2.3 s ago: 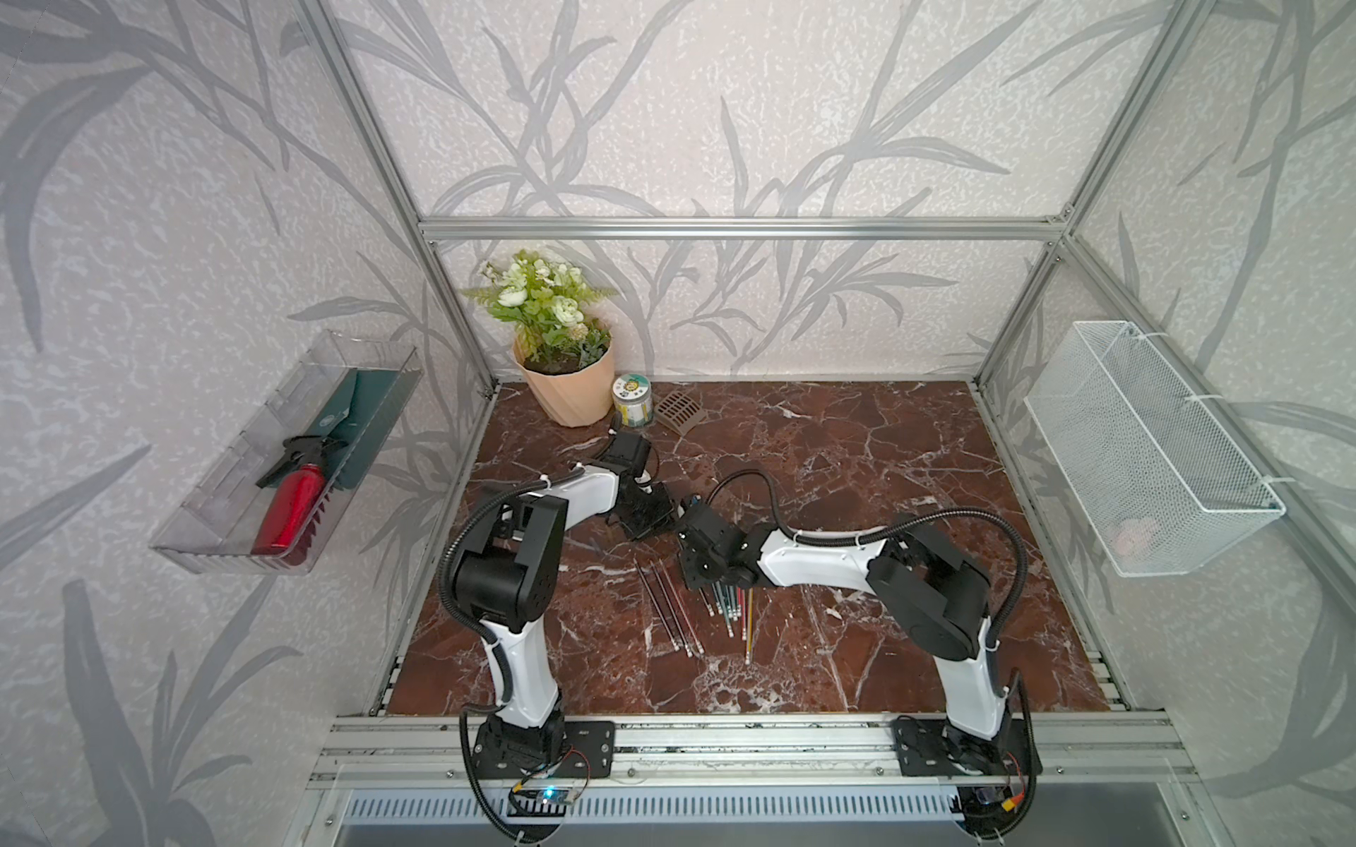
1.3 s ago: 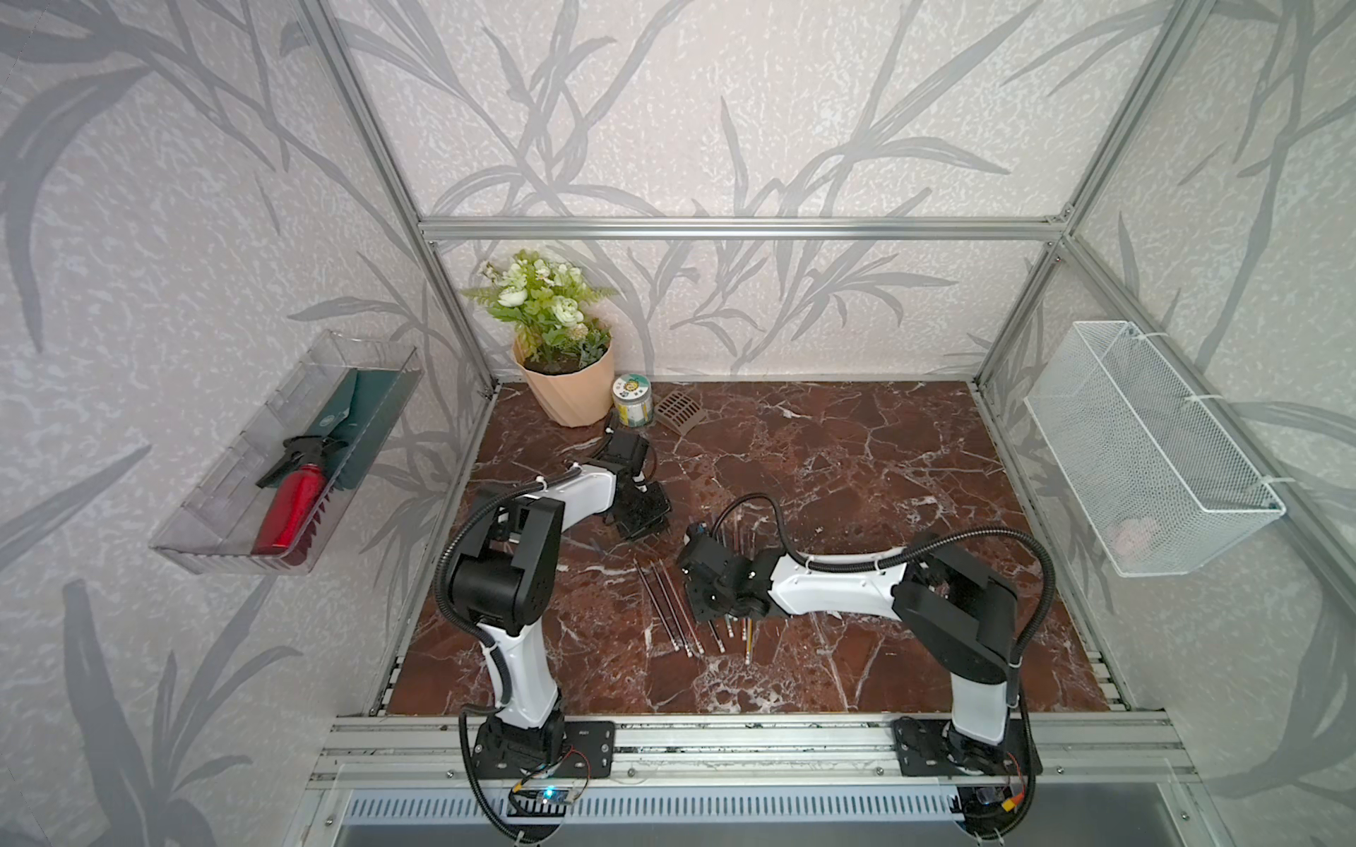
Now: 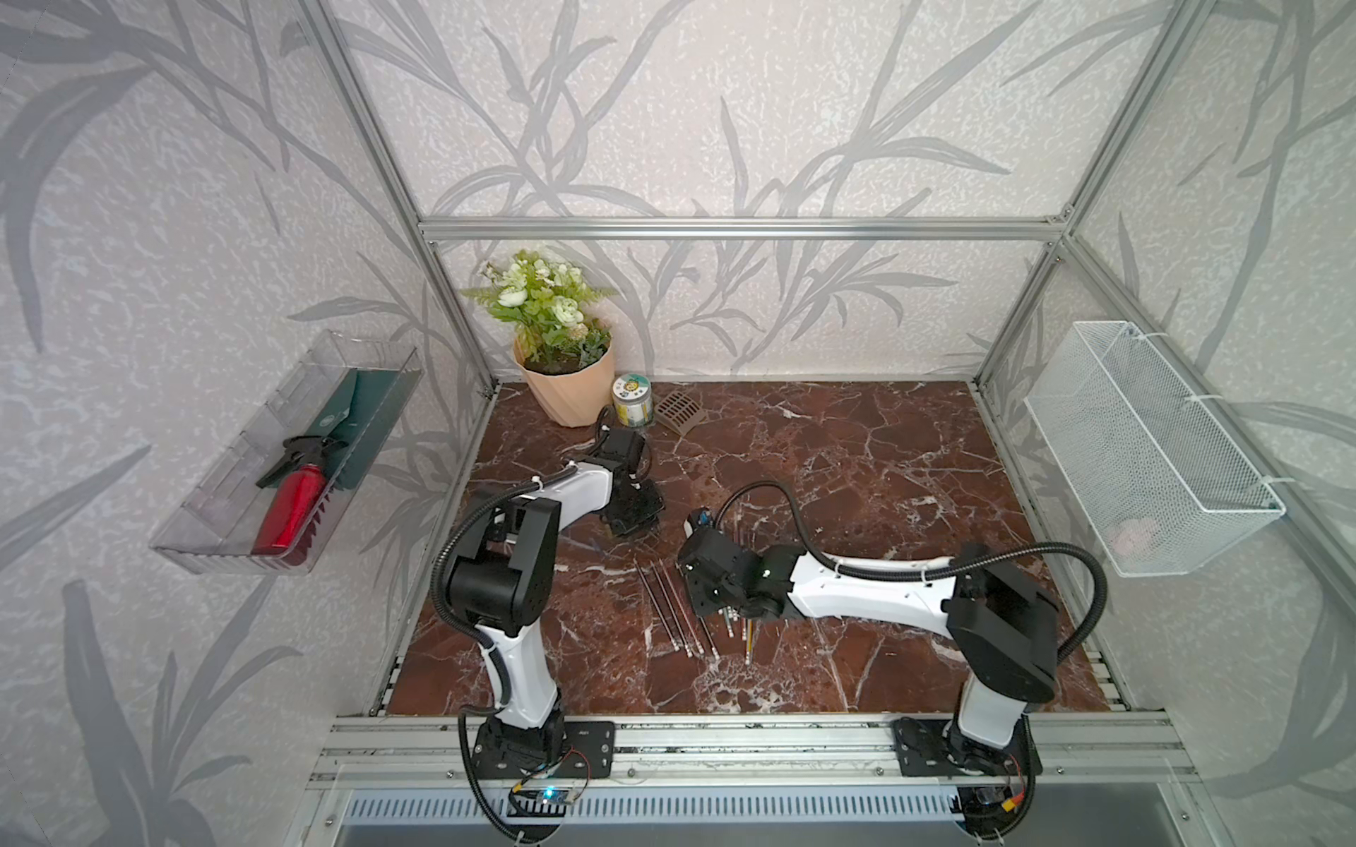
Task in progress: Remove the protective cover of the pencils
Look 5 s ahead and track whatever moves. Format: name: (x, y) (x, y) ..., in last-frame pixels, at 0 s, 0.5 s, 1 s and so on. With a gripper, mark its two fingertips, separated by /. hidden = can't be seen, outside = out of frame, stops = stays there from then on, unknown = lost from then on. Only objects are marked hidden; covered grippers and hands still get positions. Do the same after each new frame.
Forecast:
left gripper: (640, 529)/(653, 521) (636, 529)/(650, 521) (636, 528)/(650, 519) (636, 525)/(650, 517) (636, 521)/(648, 510) (634, 515)/(638, 502) (642, 510)/(642, 497) (650, 506)/(648, 493) (661, 505)/(658, 493) (672, 504)/(668, 493) (672, 511)/(668, 502)
right gripper: (686, 595)/(701, 593) (704, 577)/(718, 574) (696, 579)/(709, 577) (691, 580)/(703, 578) (686, 578)/(697, 576) (686, 576)/(695, 574) (690, 571)/(698, 569) (692, 567)/(701, 565) (690, 566)/(698, 564) stops

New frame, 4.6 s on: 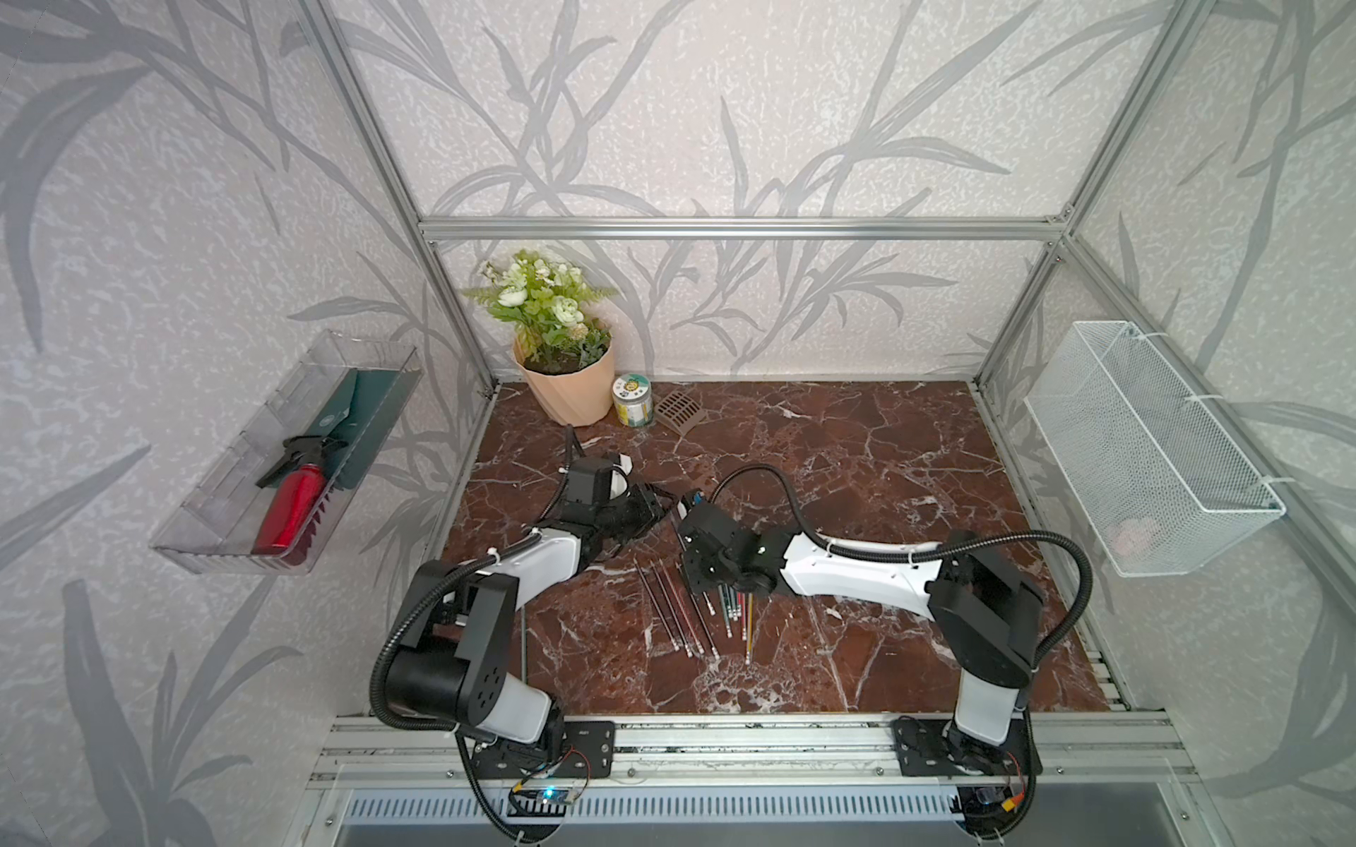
dark blue pencil: (695, 567) (689, 563) (691, 574) (701, 603) stops
right gripper: (686, 565)/(695, 563) (680, 561)/(689, 559) (682, 572)/(691, 570) (693, 601)/(701, 599) (698, 600)/(707, 597) (701, 600)/(710, 598) (703, 598)/(714, 596) (707, 589)/(719, 587) stops

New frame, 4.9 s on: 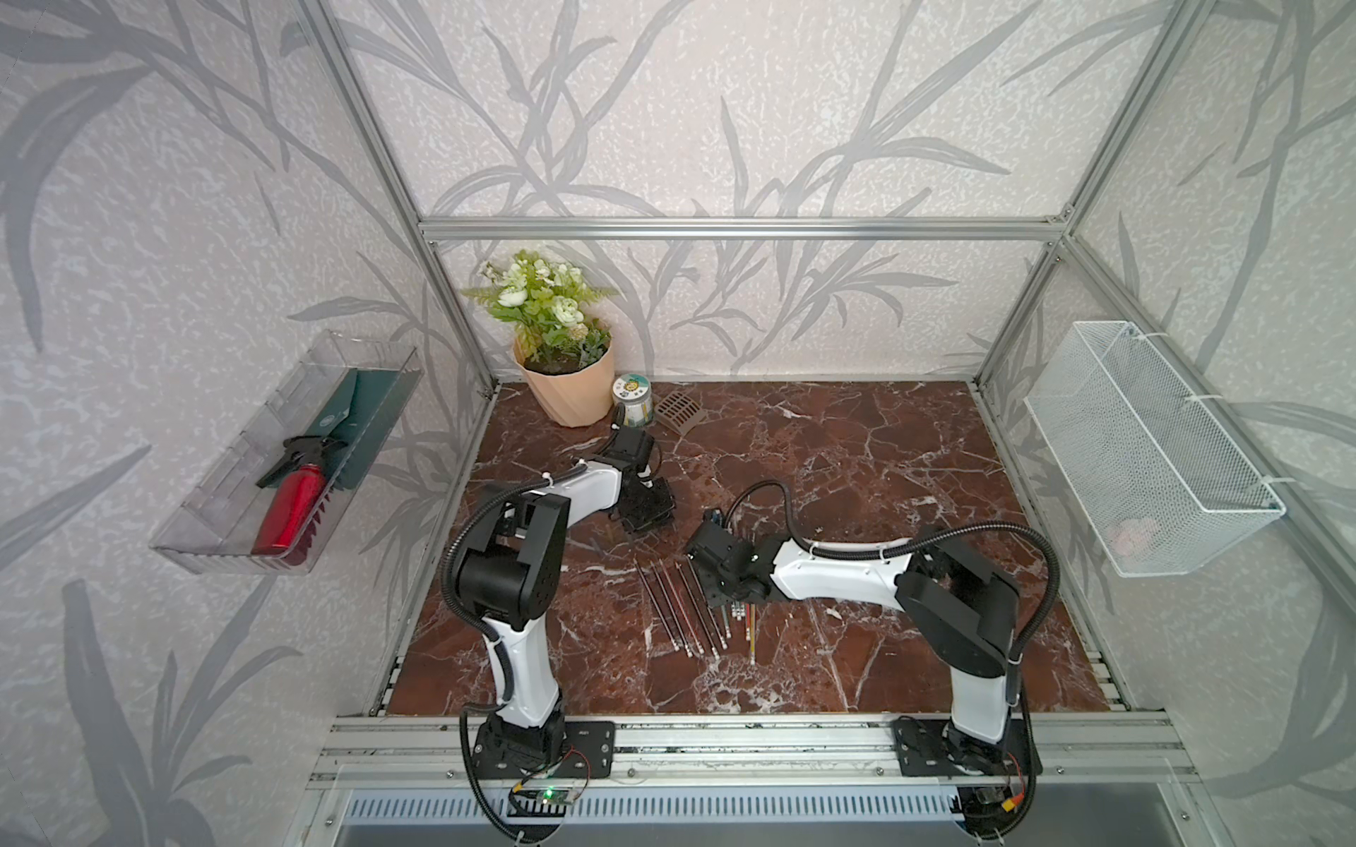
left gripper: (659, 525)/(672, 519) (659, 525)/(672, 519) (659, 525)/(672, 519) (655, 525)/(667, 516) (655, 523)/(667, 515) (662, 514)/(670, 504) (674, 504)/(675, 492) (684, 500)/(679, 488) (689, 497)/(682, 484) (691, 498)/(685, 488) (692, 503)/(688, 495)
right gripper: (706, 589)/(718, 587) (701, 584)/(714, 582) (701, 587)/(712, 584) (701, 587)/(710, 584) (701, 587)/(710, 584) (700, 580)/(708, 578) (699, 577)/(708, 575) (698, 573)/(706, 571) (697, 563)/(706, 561) stops

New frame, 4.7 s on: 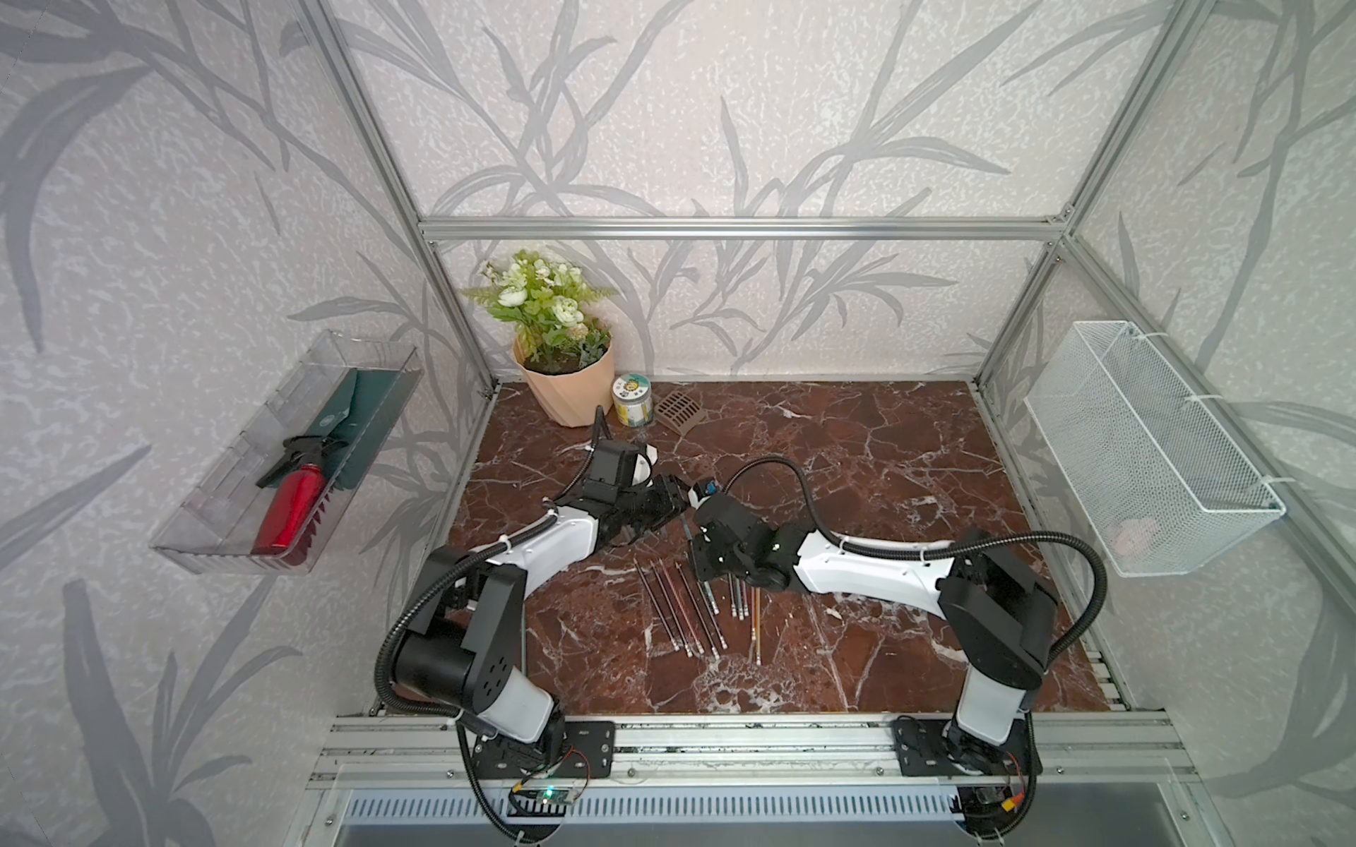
black pencil: (701, 567) (706, 569) (711, 570) (716, 572) (714, 581) (714, 603) stops
left gripper: (691, 500)/(686, 491) (692, 506)/(689, 497) (694, 511)/(691, 503) (695, 517)/(693, 509) (686, 517)/(684, 508) (660, 500)/(658, 492) (664, 502)/(663, 495) (671, 511)/(673, 505) (668, 518)/(676, 512) stops
right gripper: (695, 559)/(703, 557) (701, 563)/(709, 561) (707, 566)/(715, 564) (712, 570)/(720, 568) (710, 581)/(718, 579) (712, 601)/(720, 599) (720, 600)/(729, 598) (718, 603)/(727, 601) (718, 603)/(727, 601) (722, 598)/(732, 596) (726, 591)/(738, 589)

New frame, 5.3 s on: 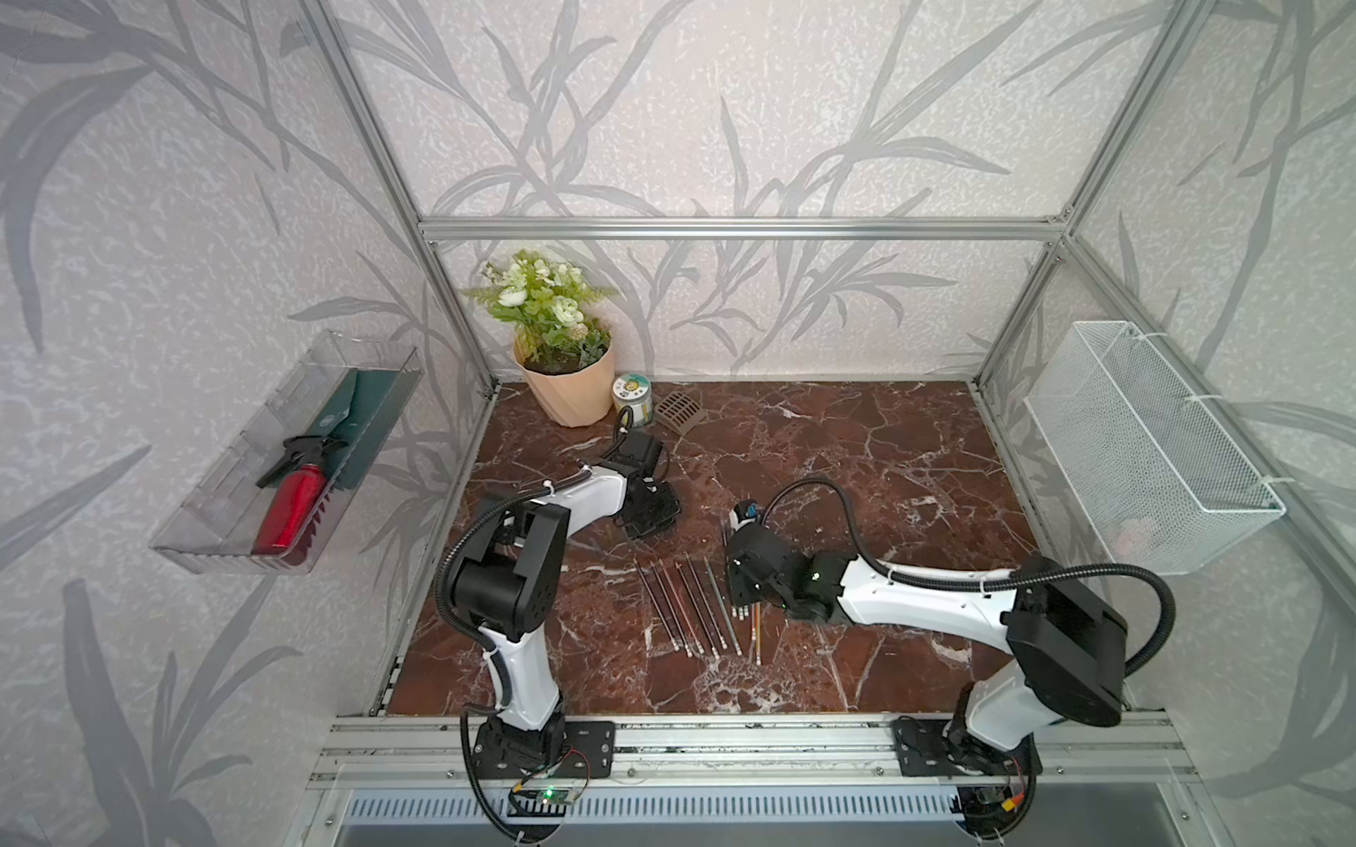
yellow pencil: (756, 616) (756, 616) (756, 616) (756, 616) (778, 616) (795, 616) (790, 616) (782, 616) stops
left gripper: (663, 527)/(676, 519) (663, 526)/(676, 517) (663, 524)/(676, 515) (665, 518)/(672, 506) (662, 513)/(659, 497) (665, 509)/(660, 494) (677, 506)/(672, 492) (692, 503)/(684, 490) stops
right gripper: (729, 587)/(742, 584) (718, 580)/(730, 578) (715, 581)/(728, 579) (714, 581)/(727, 578) (716, 580)/(725, 578) (716, 580)/(725, 578) (716, 579)/(725, 577) (716, 577)/(725, 575) (716, 574)/(725, 572) (707, 582)/(716, 580) (701, 576)/(710, 574)

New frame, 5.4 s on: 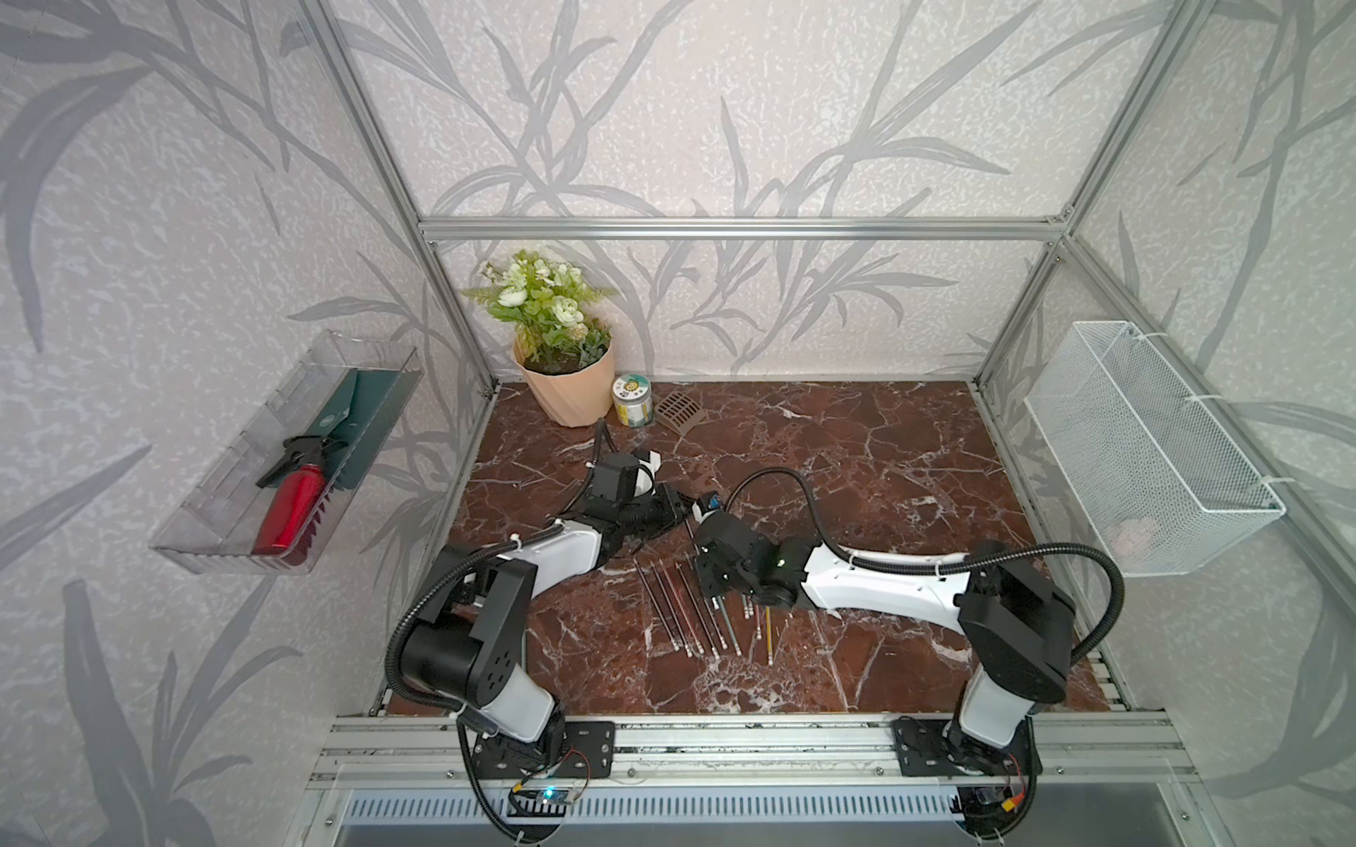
teal pencil: (701, 561) (699, 559) (703, 565) (709, 578) (711, 597) (725, 579) stops
left gripper: (697, 506)/(691, 495) (693, 508)/(689, 500) (693, 517)/(691, 508) (696, 522)/(694, 513) (677, 493)/(673, 486) (680, 482)/(676, 475) (686, 489)/(684, 482) (689, 500)/(691, 491) (689, 509)/(696, 502) stops
right gripper: (701, 576)/(710, 574) (695, 572)/(703, 570) (699, 576)/(708, 574) (704, 588)/(713, 586) (707, 608)/(716, 606) (721, 590)/(730, 588) (727, 586)/(735, 584) (729, 587)/(737, 584) (727, 587)/(739, 584) (723, 583)/(736, 581) (719, 579)/(732, 577)

